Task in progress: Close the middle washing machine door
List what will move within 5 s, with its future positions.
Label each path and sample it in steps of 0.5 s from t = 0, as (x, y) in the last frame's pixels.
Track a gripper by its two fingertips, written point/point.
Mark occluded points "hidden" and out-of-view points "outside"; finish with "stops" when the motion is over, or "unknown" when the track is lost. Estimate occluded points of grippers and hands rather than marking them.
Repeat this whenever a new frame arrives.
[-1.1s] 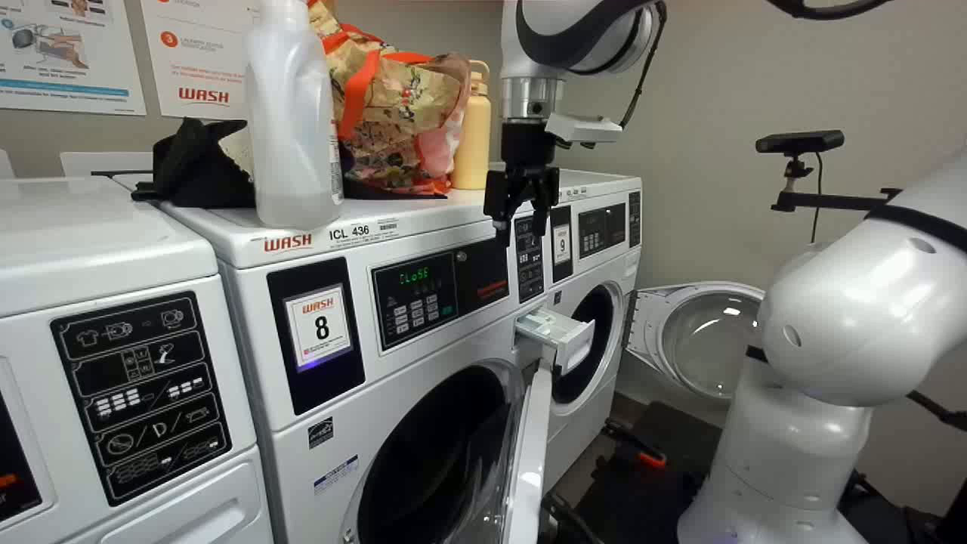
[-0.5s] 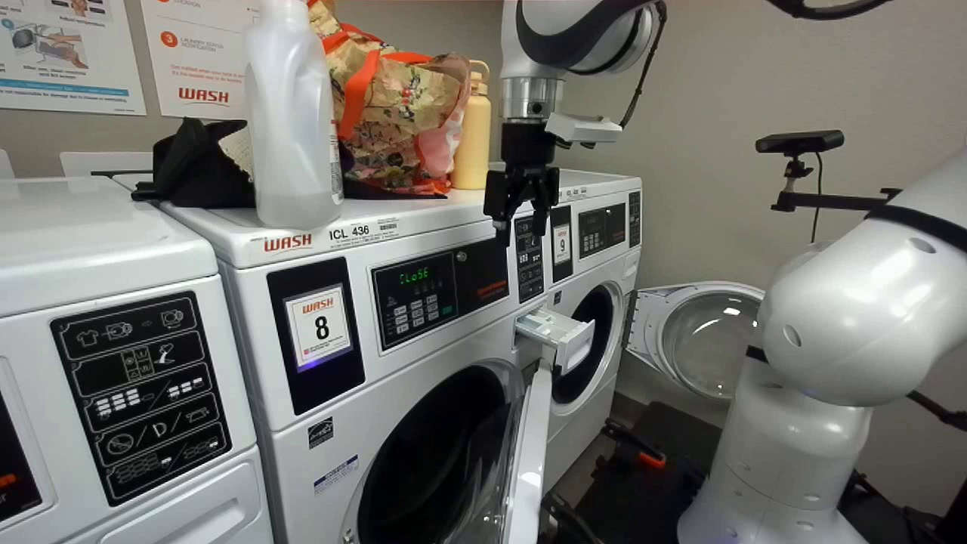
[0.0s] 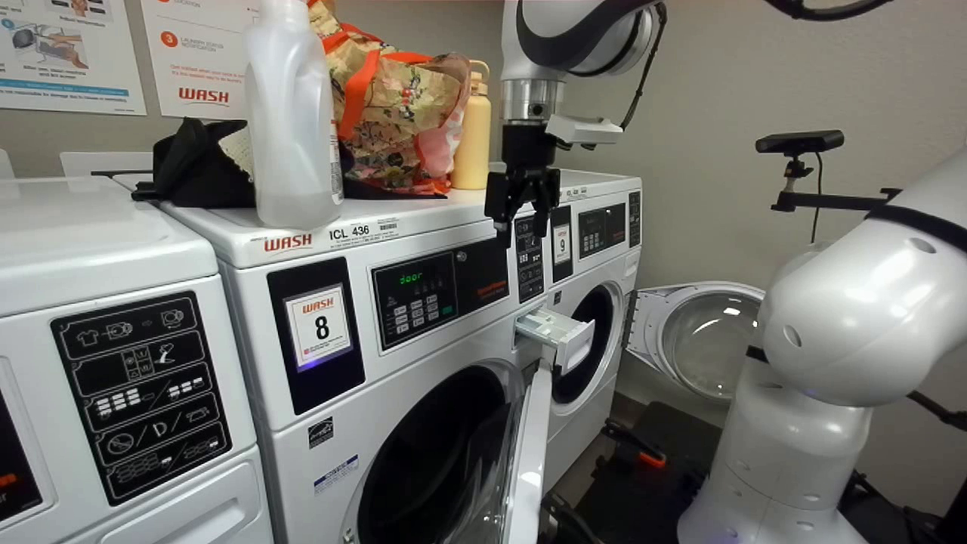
round white washing machine door with glass window: (512, 487) (512, 487) (512, 487) (512, 487) (512, 487) (512, 487) (503, 488) (485, 487) (466, 484) (448, 481) (441, 478)
gripper: (536, 237)/(503, 247) (569, 284)/(535, 291) (604, 330)/(565, 333) (611, 370)/(568, 372) (627, 412)/(580, 416) (630, 444)/(582, 450) (600, 459)/(553, 465) (569, 458)/(522, 463) (519, 451)/(473, 454) (483, 443)/(437, 448) (475, 443)/(430, 450)

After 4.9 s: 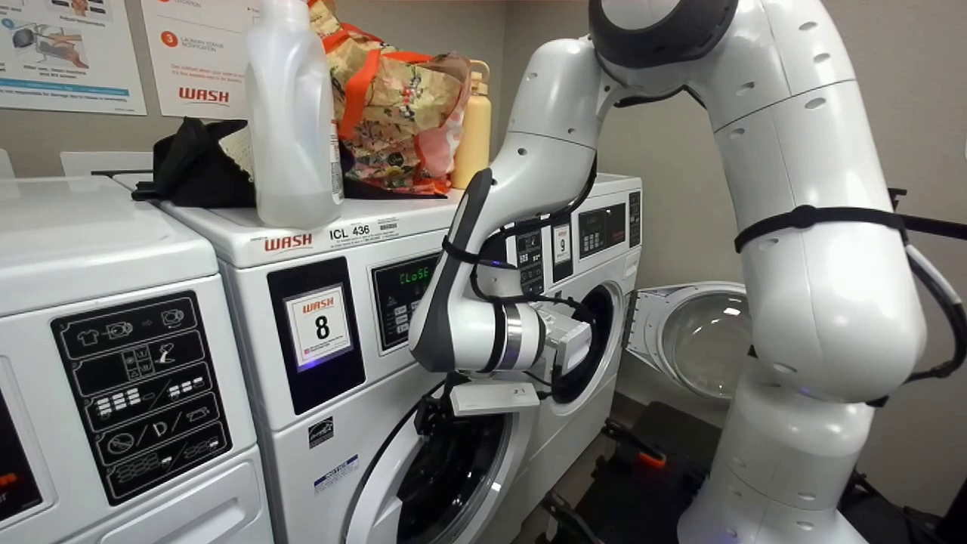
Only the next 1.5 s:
gripper: (476, 443)/(432, 449) (473, 443)/(428, 449) (496, 444)/(451, 452) (503, 420)/(459, 430)

